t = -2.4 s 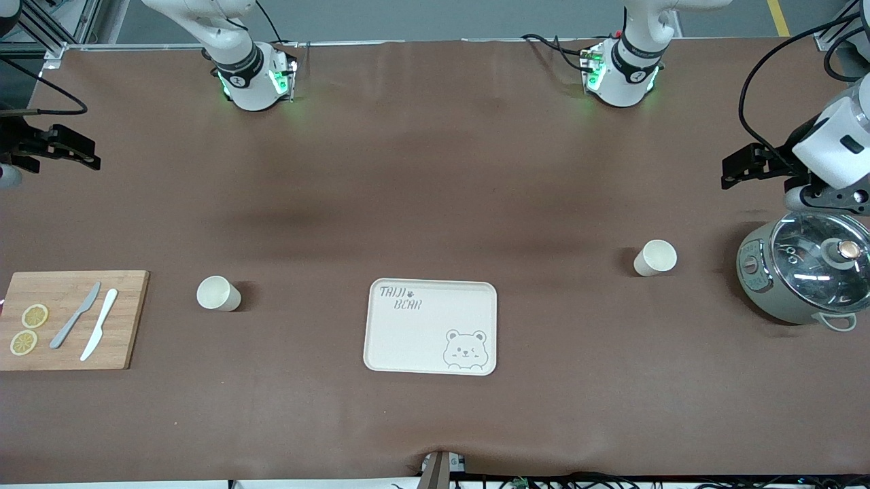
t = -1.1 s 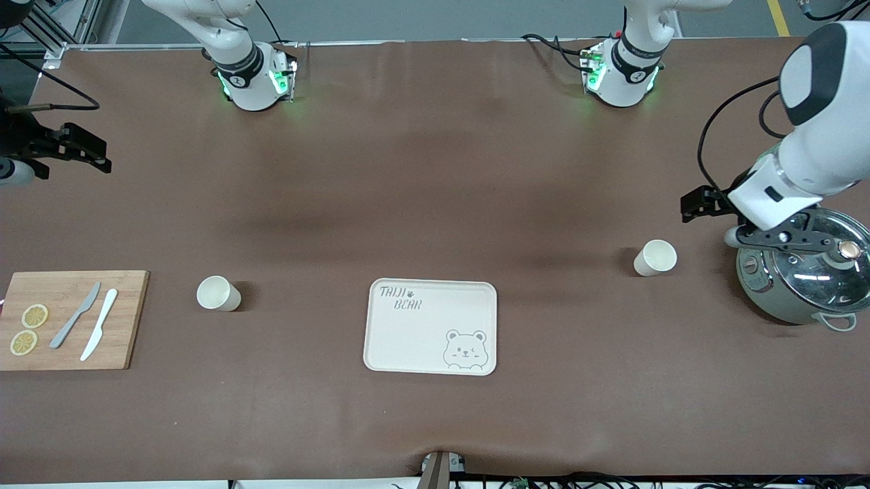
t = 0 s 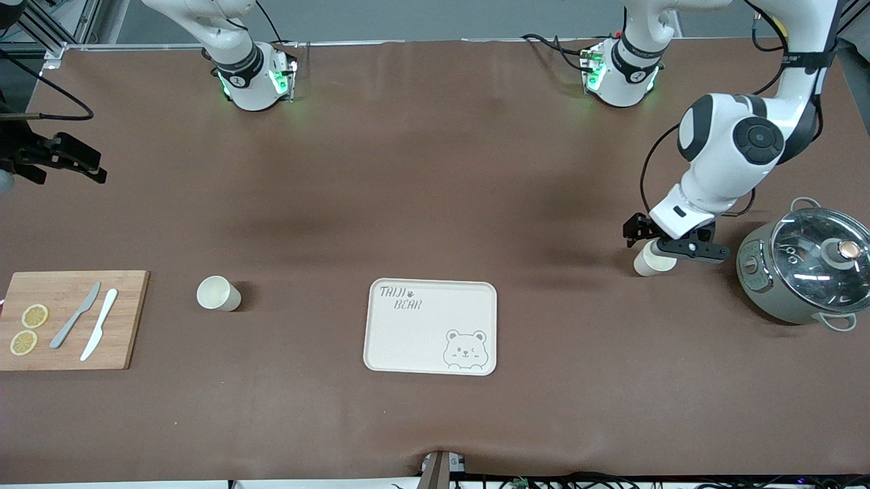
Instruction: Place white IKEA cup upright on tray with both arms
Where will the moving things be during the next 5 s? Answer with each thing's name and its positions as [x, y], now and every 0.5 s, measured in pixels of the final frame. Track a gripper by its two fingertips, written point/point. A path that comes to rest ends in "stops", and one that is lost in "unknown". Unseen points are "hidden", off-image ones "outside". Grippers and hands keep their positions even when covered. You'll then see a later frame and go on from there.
white cup: [655, 258] [655, 258] [655, 258] [655, 258] [655, 258] [654, 259] [649, 263] [635, 272] [598, 278] [561, 284] [528, 291]
robot's left gripper: [630, 244]/[671, 250] [617, 261]/[656, 267] [620, 258]/[658, 263] [620, 253]/[657, 258] [620, 252]/[655, 257] [632, 256]/[641, 257] [639, 260]/[640, 261] [626, 271]/[627, 271] [572, 285]/[573, 285] [531, 294]/[533, 294] [511, 297]/[513, 297]
robot's right gripper: [48, 180]/[104, 179] [46, 183]/[102, 182] [50, 185]/[105, 184] [51, 187]/[106, 185] [51, 193]/[106, 192] [74, 243]/[125, 242] [103, 274]/[150, 273] [123, 284]/[167, 283] [133, 294]/[175, 293] [144, 298]/[184, 298] [149, 299]/[188, 298]

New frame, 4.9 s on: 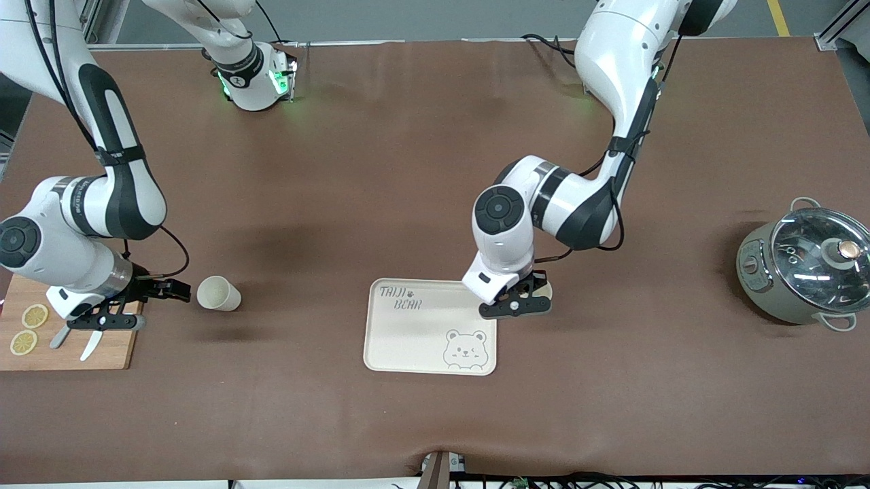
white cup: [531, 289] [514, 297] [490, 297] [474, 298] stops
robot's left gripper: [514, 296]/[516, 296] [496, 306]/[497, 306] [468, 300]/[469, 300] [456, 302]/[458, 302] [455, 301]/[456, 301] [455, 302]/[456, 302] [455, 302]/[456, 302] [454, 301]/[456, 301] [450, 301]/[462, 300] stops
robot's right gripper: [148, 299]/[187, 298] [157, 298]/[195, 297] [166, 293]/[203, 293] [169, 293]/[206, 292] [172, 294]/[209, 293] [177, 297]/[213, 296] [180, 296]/[215, 295] [192, 297]/[208, 297] [199, 297]/[202, 297] stops

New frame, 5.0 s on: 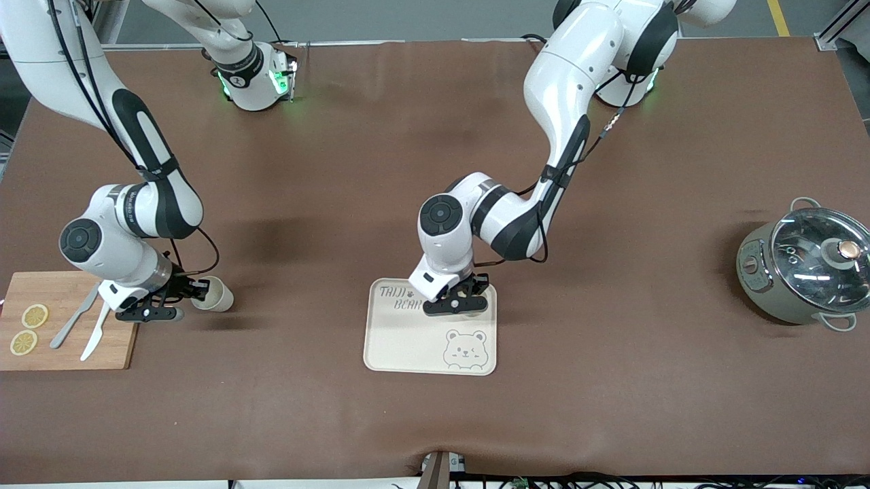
white cup: [211, 293] [207, 289] [193, 281] [189, 278] [199, 277] [254, 271] [333, 266] [372, 282] [387, 300] [385, 311] [390, 315]
robot's left gripper: [451, 299]/[467, 297] [451, 298]/[467, 296] [448, 298]/[466, 296] [455, 288]/[473, 286] [475, 262]/[502, 261] [555, 262]/[600, 266] [635, 275]/[694, 284] [716, 284]/[775, 297] [755, 295]/[813, 307] [754, 291]/[809, 301] [761, 263]/[816, 272]
robot's right gripper: [200, 297]/[202, 297] [198, 295]/[200, 295] [177, 282]/[179, 282] [176, 281]/[178, 281] [178, 279]/[180, 279] [242, 269]/[243, 269] [324, 259]/[325, 259] [374, 276]/[376, 277] [379, 294]/[381, 295] [375, 306]/[376, 307] [380, 311]/[381, 312]

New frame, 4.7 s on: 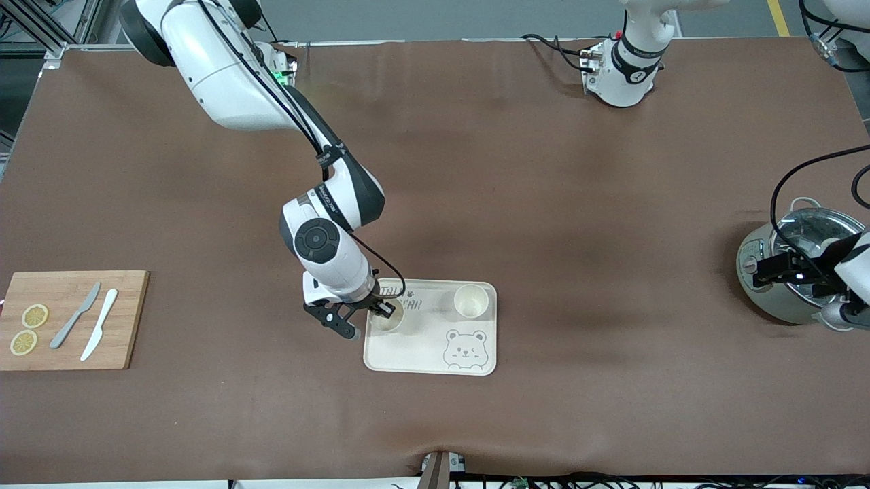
robot's left gripper: [757, 283]/[812, 292] [758, 252]/[813, 260] [759, 221]/[814, 230] [760, 192]/[816, 199] [755, 187]/[810, 193] [748, 180]/[804, 183] [715, 182]/[769, 184] [716, 192]/[771, 194] [719, 199]/[773, 199] stops
robot's right gripper: [378, 310]/[379, 311] [381, 311]/[383, 312] [383, 312]/[385, 312] [376, 308]/[391, 317] [368, 303]/[397, 322] [355, 287]/[388, 308] [260, 239]/[303, 256] [106, 216]/[157, 222] [50, 223]/[102, 227] [68, 237]/[118, 240] [84, 236]/[131, 239]

